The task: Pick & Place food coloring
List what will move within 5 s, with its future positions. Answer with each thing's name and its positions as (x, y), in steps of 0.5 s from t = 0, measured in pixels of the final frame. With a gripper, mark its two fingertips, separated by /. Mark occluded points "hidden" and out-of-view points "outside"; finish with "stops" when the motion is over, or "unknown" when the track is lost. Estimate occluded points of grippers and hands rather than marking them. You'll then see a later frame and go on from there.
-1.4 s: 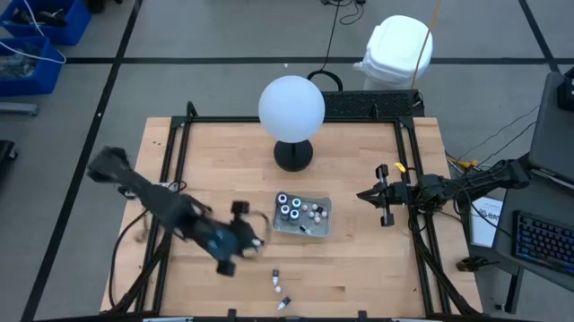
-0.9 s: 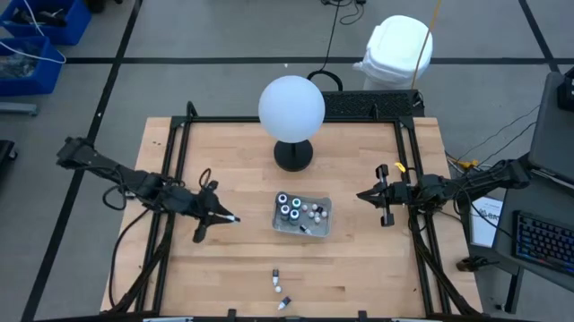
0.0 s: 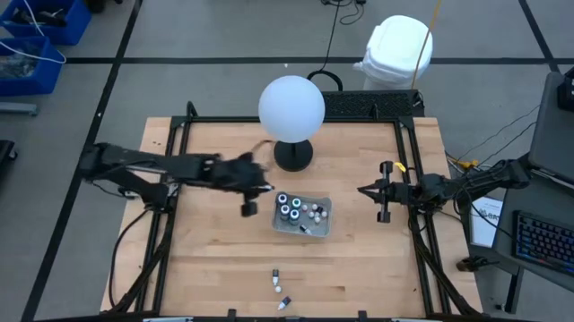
small white-capped food coloring bottle: (268, 188) hidden hidden hidden hidden hidden hidden (306, 207) stops
robot's left gripper: (268, 184)/(269, 188) (314, 196)/(313, 200) (321, 201)/(320, 204) (322, 202)/(321, 205) (321, 203)/(320, 206) (326, 195)/(323, 204) (281, 183)/(279, 190) (252, 202)/(252, 203) (235, 193)/(235, 194) (230, 192)/(230, 193) (230, 181)/(230, 181)
robot's right gripper: (357, 190)/(357, 190) (357, 190)/(357, 190) (357, 190)/(357, 190) (357, 190)/(357, 190) (357, 190)/(357, 190) (356, 190)/(356, 190) (356, 191)/(356, 191) (355, 191)/(355, 191) (354, 192)/(354, 192) (354, 192)/(354, 192) (337, 208)/(337, 208)

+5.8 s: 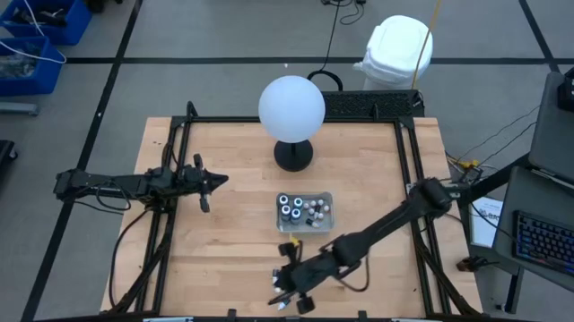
small white-capped food coloring bottle: (278, 289) hidden hidden hidden (278, 289) (278, 289) (278, 289) (286, 273) (302, 236) (316, 206) (321, 208)
robot's right gripper: (275, 285)/(275, 285) (275, 296)/(274, 291) (276, 295)/(272, 284) (277, 296)/(273, 285) (276, 296)/(272, 286) (276, 296)/(272, 286) (276, 294)/(275, 291) (278, 282)/(277, 279) (300, 235)/(299, 232) (314, 204)/(314, 200) (316, 208)/(316, 205)

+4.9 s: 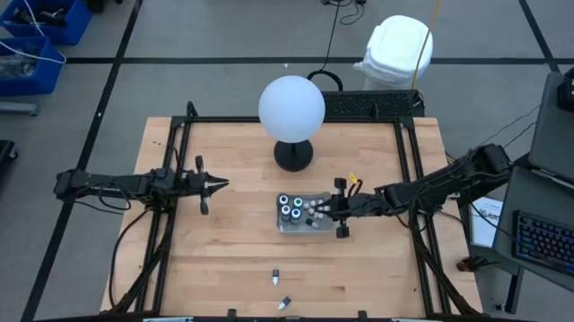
small white-capped food coloring bottle: (321, 208) (318, 207) (314, 211) (309, 215) (305, 219) (303, 220) (300, 224) stops
robot's right gripper: (317, 209)/(317, 206) (313, 208)/(313, 205) (309, 208)/(309, 205) (306, 216)/(306, 213) (301, 220)/(301, 217) (301, 221)/(301, 215) (303, 219)/(302, 212) (309, 223)/(309, 220) (332, 211)/(332, 211) (348, 199)/(348, 199) (355, 196)/(355, 196)

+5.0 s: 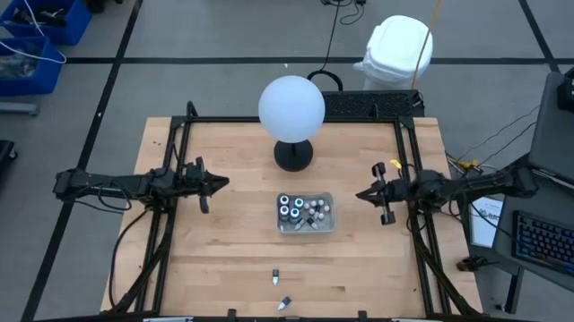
small white-capped food coloring bottle: (275, 277) (275, 277) (275, 277) (275, 277) hidden hidden hidden hidden (293, 274) (293, 279) (294, 260)
robot's left gripper: (230, 179)/(231, 181) (230, 180)/(231, 182) (244, 208)/(244, 209) (261, 247)/(260, 248) (274, 262)/(267, 267) (280, 272)/(270, 274) (278, 275)/(270, 277) (276, 275)/(272, 276) (289, 262)/(285, 265) (299, 276)/(295, 280) (305, 254)/(302, 258)
robot's right gripper: (355, 196)/(355, 196) (362, 196)/(362, 196) (362, 197)/(362, 197) (362, 197)/(362, 197) (361, 197)/(361, 197) (361, 198)/(361, 198) (360, 198)/(360, 198) (360, 198)/(360, 198) (359, 198)/(359, 198) (346, 202)/(346, 202) (321, 221)/(321, 221)

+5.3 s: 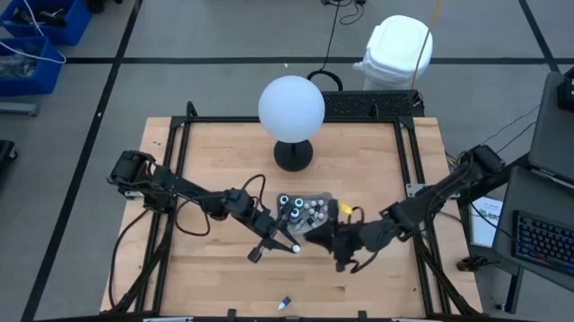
robot's left gripper: (300, 248)/(297, 252) (296, 256)/(293, 261) (302, 243)/(300, 248) (300, 251)/(297, 255) (301, 246)/(299, 250) (301, 246)/(299, 250) (302, 244)/(298, 251) (288, 245)/(277, 259) (254, 212)/(253, 213) (246, 199)/(245, 201) (246, 187)/(246, 189)
robot's right gripper: (304, 235)/(304, 234) (308, 253)/(304, 243) (298, 257)/(292, 249) (298, 251)/(292, 241) (299, 252)/(292, 243) (297, 254)/(293, 248) (301, 252)/(299, 249) (312, 251)/(310, 248) (313, 236)/(310, 233) (307, 203)/(305, 199) (313, 204)/(312, 201)

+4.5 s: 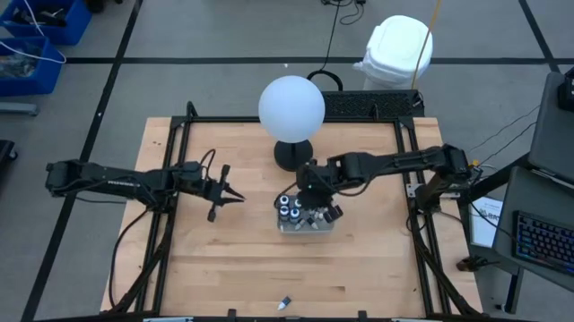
robot's left gripper: (246, 199)/(245, 201) (246, 187)/(246, 189) (246, 186)/(246, 188) (246, 186)/(246, 188) (247, 185)/(247, 188) (247, 186)/(247, 188) (247, 188)/(247, 190) (247, 188)/(247, 190) (247, 188)/(247, 190) (248, 209)/(248, 211) (261, 263)/(260, 265)
robot's right gripper: (307, 203)/(305, 199) (313, 204)/(312, 201) (316, 205)/(315, 202) (320, 217)/(319, 214) (322, 222)/(321, 219) (324, 222)/(323, 218) (324, 222)/(323, 217) (325, 223)/(324, 217) (341, 221)/(341, 221) (338, 235)/(338, 235) (337, 231)/(337, 231)

